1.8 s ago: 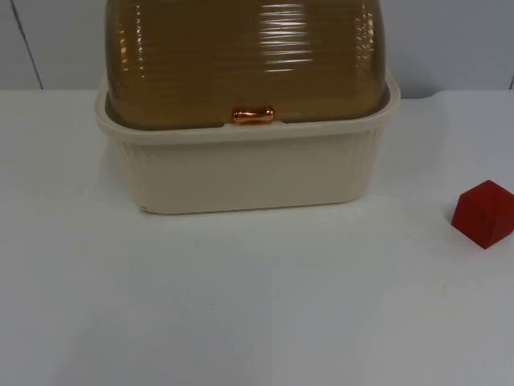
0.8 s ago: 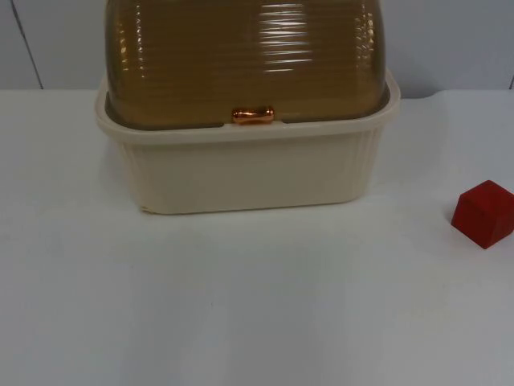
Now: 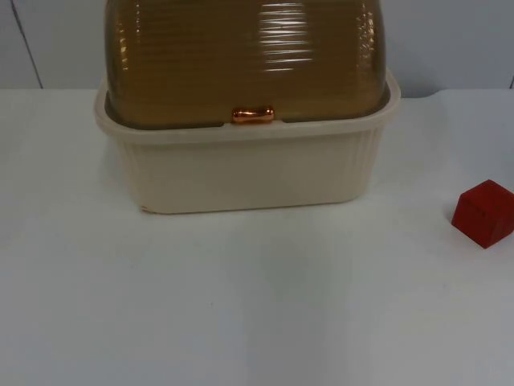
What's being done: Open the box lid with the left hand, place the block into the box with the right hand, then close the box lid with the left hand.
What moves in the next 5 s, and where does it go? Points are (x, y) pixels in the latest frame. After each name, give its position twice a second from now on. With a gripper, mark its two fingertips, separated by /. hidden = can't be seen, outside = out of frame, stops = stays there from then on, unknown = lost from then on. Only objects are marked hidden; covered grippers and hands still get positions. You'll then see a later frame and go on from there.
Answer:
left gripper: outside outside (239, 134)/(229, 12) (252, 165)/(240, 43) (259, 169)/(249, 81) (265, 129)/(260, 104) (265, 113)/(260, 93) (259, 124)/(255, 105) (255, 125)/(252, 108) (251, 123)/(248, 108) (253, 118)/(251, 105)

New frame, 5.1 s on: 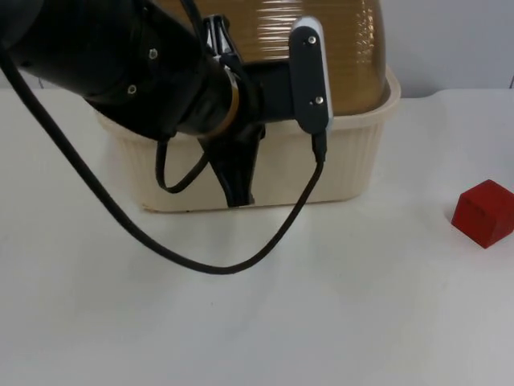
translucent brown box lid: (245, 57) (245, 49) (244, 33) (243, 18) stops
left gripper: (254, 117)/(251, 104) (254, 102)/(251, 88) outside outside outside outside outside outside outside outside outside

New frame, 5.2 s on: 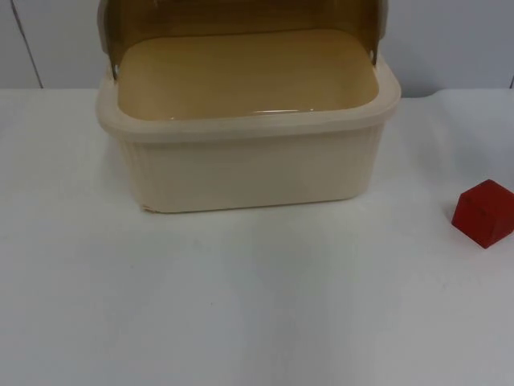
red block: (486, 214) (486, 214) (486, 214) (495, 140) (511, 18) hidden hidden (339, 26) (298, 36) (296, 59) hidden
right gripper: outside (492, 214)/(512, 193) (466, 223)/(507, 196) outside outside outside outside (323, 42)/(360, 13) (285, 39)/(318, 21) (274, 60)/(317, 39) (248, 55)/(319, 17)

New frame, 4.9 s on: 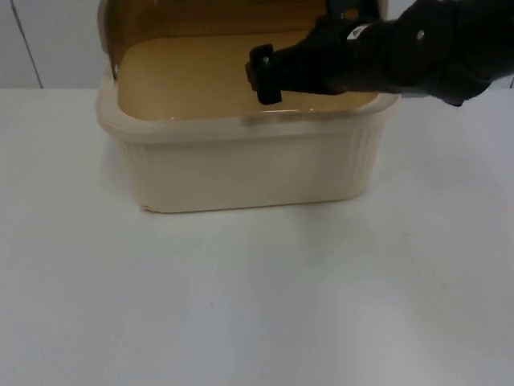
right gripper: (251, 71)/(321, 26) (249, 34)/(316, 2) (261, 48)/(321, 4) outside outside outside outside outside outside outside outside

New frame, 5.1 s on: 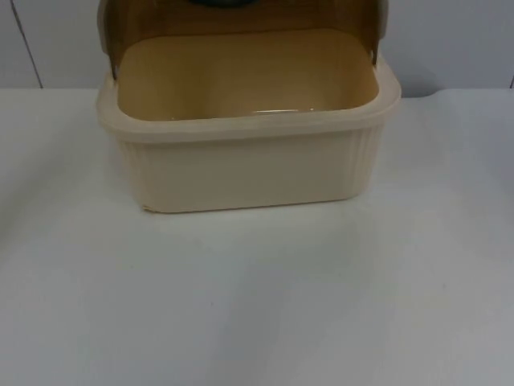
translucent brown box lid: (243, 15) (243, 13) (243, 35) (244, 54) (246, 58) stops

